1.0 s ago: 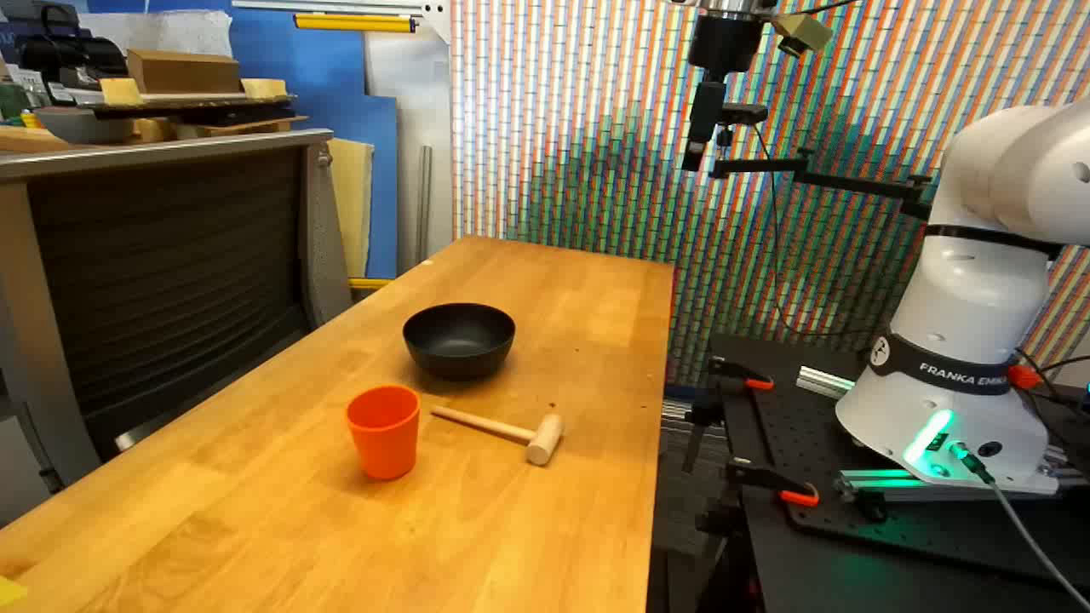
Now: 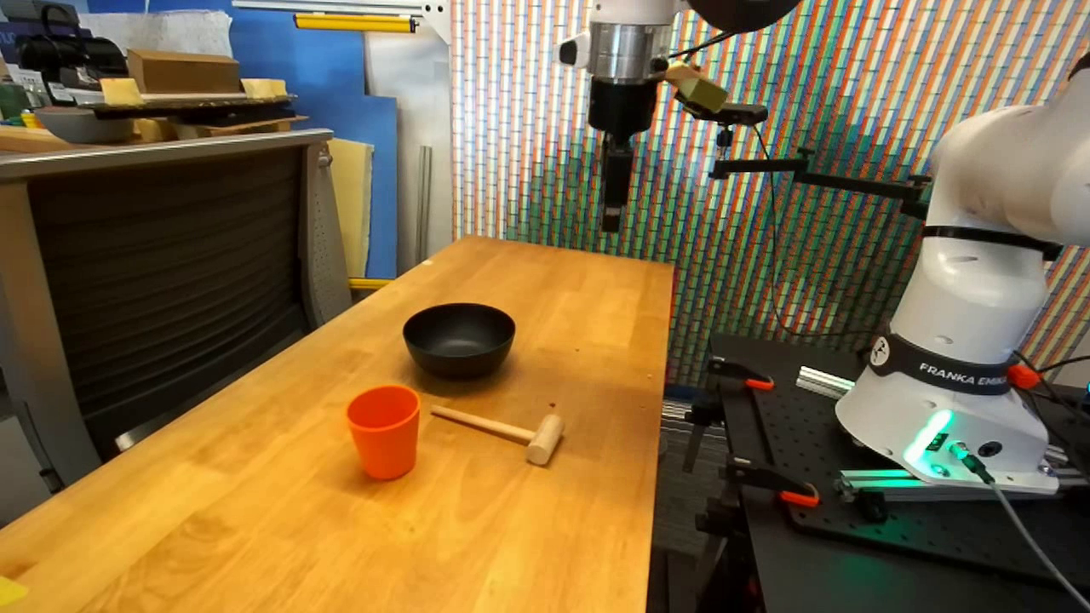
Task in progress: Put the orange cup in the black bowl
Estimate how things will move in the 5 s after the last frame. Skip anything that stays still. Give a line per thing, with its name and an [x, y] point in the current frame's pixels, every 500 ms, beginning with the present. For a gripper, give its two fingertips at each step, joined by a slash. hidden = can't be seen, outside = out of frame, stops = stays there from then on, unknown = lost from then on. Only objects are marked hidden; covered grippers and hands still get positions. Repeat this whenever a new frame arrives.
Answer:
orange cup: [385, 431] [385, 431] [385, 431] [385, 431] [385, 431] [381, 430] [376, 413] [389, 337] [441, 278] [474, 311] [477, 333]
gripper: [606, 203]/[609, 230] [508, 257]/[515, 292] [433, 301]/[444, 342] [386, 324]/[398, 365] [382, 355]/[393, 392] [382, 392]/[387, 413] [379, 399]/[380, 401] [391, 320]/[391, 322] [454, 255]/[453, 256] [490, 296]/[489, 297] [484, 322]/[482, 326]

